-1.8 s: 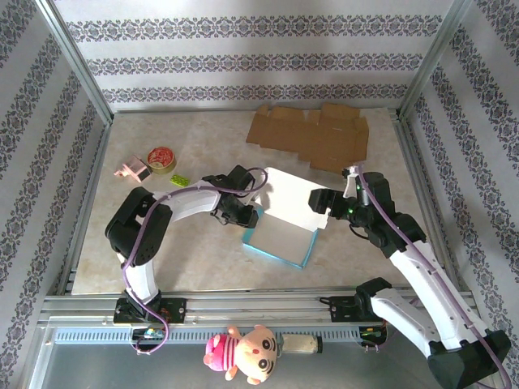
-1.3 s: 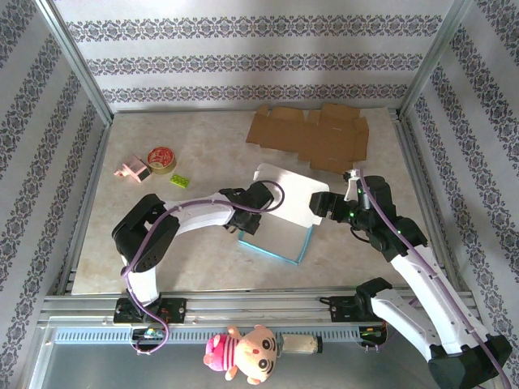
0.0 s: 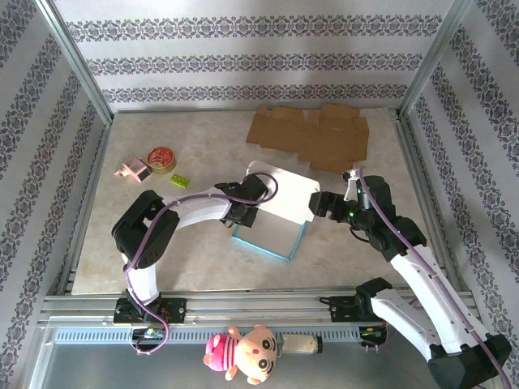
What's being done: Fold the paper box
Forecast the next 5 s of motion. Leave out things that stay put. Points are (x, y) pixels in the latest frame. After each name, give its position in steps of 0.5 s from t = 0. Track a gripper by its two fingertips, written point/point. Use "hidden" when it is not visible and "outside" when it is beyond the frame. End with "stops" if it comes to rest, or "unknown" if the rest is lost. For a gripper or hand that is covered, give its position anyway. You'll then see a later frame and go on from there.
blue and white paper box: (276, 210) (276, 209) (276, 207) (275, 206) (275, 206) (275, 206) (275, 206) (275, 203) (274, 190) (276, 182) (283, 182)
robot's left gripper: (242, 217)/(242, 217) (241, 215)/(243, 216) (239, 206)/(245, 208) (240, 219)/(241, 219) (230, 193)/(244, 195) (214, 173)/(239, 176) (231, 166)/(249, 179) (243, 172)/(248, 176) (249, 173)/(249, 173) (242, 158)/(242, 158) (253, 173)/(253, 173)
robot's right gripper: (312, 199)/(334, 202) (309, 200)/(330, 204) (309, 200)/(331, 204) (308, 202)/(331, 207) (311, 195)/(335, 193) (309, 186)/(317, 184) (312, 185)/(314, 184) (313, 185)/(318, 184) (314, 182)/(314, 182) (304, 153)/(304, 153) (312, 170)/(312, 170)

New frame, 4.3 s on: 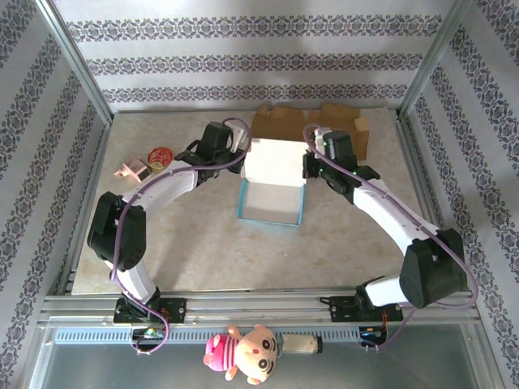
blue and white paper box: (273, 182) (281, 182) (285, 185) (297, 201) (298, 214) (299, 211) (299, 207) (299, 204) (295, 201) (292, 197) (285, 190)
robot's left gripper: (242, 156)/(242, 156) (249, 168)/(249, 168) (255, 179)/(255, 179) (265, 186)/(265, 186) (266, 193)/(266, 193) (264, 198)/(273, 201) (233, 175)/(251, 174) (242, 179)/(265, 182) (247, 185)/(270, 191) (259, 185)/(266, 187) (250, 174)/(250, 174)
robot's right gripper: (306, 159)/(306, 159) (308, 162)/(308, 162) (313, 179)/(316, 179) (318, 187)/(340, 191) (329, 172)/(346, 183) (329, 190)/(349, 197) (327, 166)/(350, 167) (323, 173)/(343, 163) (326, 177)/(333, 171) (325, 174)/(325, 174) (314, 162)/(314, 162)

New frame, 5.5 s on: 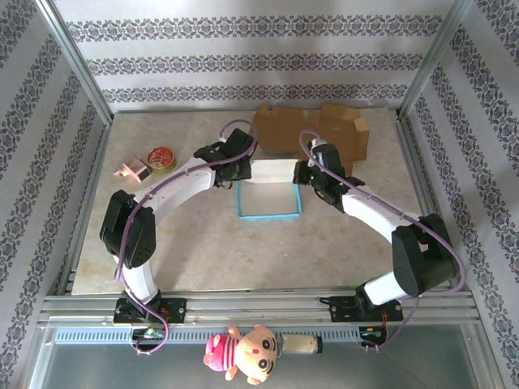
blue and white paper box: (269, 188) (268, 196) (268, 200) (268, 203) (269, 209) (270, 214) (270, 214) (270, 214) (269, 212) (266, 212) (262, 209)
robot's left gripper: (237, 170)/(238, 170) (237, 182)/(238, 181) (232, 199)/(235, 198) (234, 211)/(239, 210) (224, 218)/(239, 215) (212, 228)/(228, 225) (225, 191)/(237, 188) (257, 195)/(266, 196) (274, 210)/(278, 211) (278, 225)/(284, 227) (249, 203)/(266, 205)
robot's right gripper: (298, 167)/(298, 167) (297, 178)/(297, 178) (299, 191)/(299, 191) (300, 204)/(300, 204) (298, 208)/(300, 208) (295, 212)/(298, 212) (307, 193)/(316, 194) (302, 205)/(310, 206) (303, 206)/(311, 207) (310, 204)/(321, 208) (290, 182)/(304, 183)

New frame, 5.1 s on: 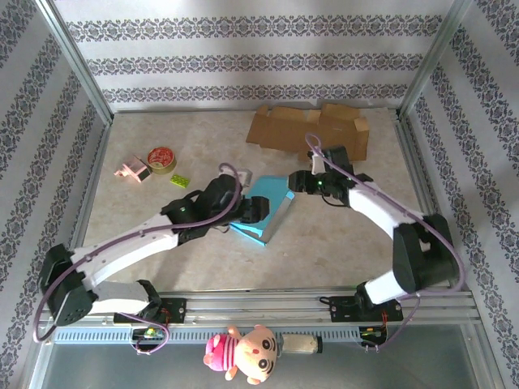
blue and white paper box: (262, 209) (261, 209) (254, 207) (253, 210) (252, 213) (252, 213) (247, 216) stops
robot's left gripper: (249, 203)/(267, 205) (217, 233)/(234, 224) (228, 230)/(240, 217) (218, 224)/(230, 210) (203, 217)/(218, 204) (209, 216)/(225, 204) (214, 211)/(228, 198) (214, 203)/(229, 191) (191, 193)/(211, 184) (189, 205)/(213, 205) (193, 210)/(217, 212)
robot's right gripper: (290, 182)/(304, 184) (277, 170)/(290, 170) (274, 183)/(284, 182) (271, 189)/(280, 191) (271, 180)/(284, 183) (274, 177)/(291, 179) (262, 186)/(273, 192) (269, 191)/(285, 196) (299, 192)/(316, 182) (281, 210)/(291, 196) (279, 197)/(281, 195)

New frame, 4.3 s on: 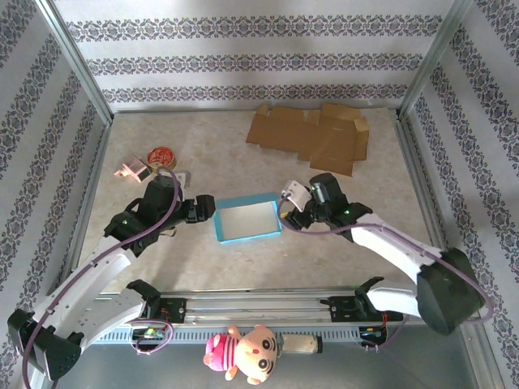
blue and white paper box: (247, 217) (247, 218) (247, 218) (242, 216) (239, 214) (238, 214) (238, 214) (238, 214) (238, 212) stops
robot's left gripper: (188, 203)/(211, 202) (191, 208)/(215, 211) (198, 211)/(217, 214) (217, 214)/(219, 214) (216, 213)/(217, 213) (197, 211)/(212, 211) (191, 194)/(207, 196) (188, 227)/(204, 226) (202, 229)/(215, 227) (208, 224)/(209, 224) (208, 220)/(208, 220)
robot's right gripper: (283, 215)/(294, 199) (279, 199)/(282, 195) (280, 197)/(281, 196) (274, 195)/(276, 194) stops

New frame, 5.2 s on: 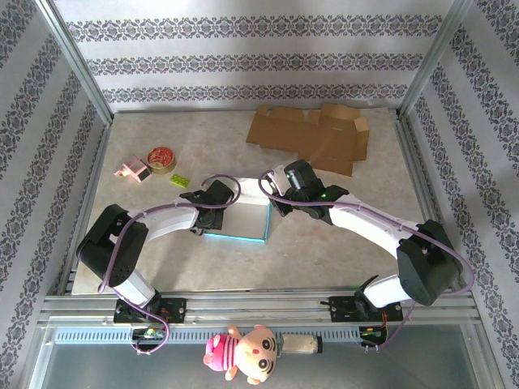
blue and white paper box: (237, 209) (235, 208) (235, 204) (235, 205) (235, 207) (238, 205) (252, 205) stops
robot's left gripper: (207, 220)/(207, 220) (205, 209)/(212, 210) (199, 215)/(207, 216) (197, 203)/(208, 203) (194, 216)/(202, 214) (201, 215)/(205, 212) (220, 209)/(224, 206) (214, 206)/(225, 202) (213, 212)/(232, 213) (220, 217)/(224, 217) (224, 211)/(229, 211)
robot's right gripper: (272, 198)/(274, 196) (272, 198)/(274, 196) (271, 198)/(274, 196) (271, 198)/(274, 196) (271, 199)/(273, 197) (271, 199)/(273, 198) (270, 201)/(272, 199) (270, 200)/(277, 194) (266, 187)/(286, 165) (264, 185)/(271, 175) (265, 189)/(269, 183)

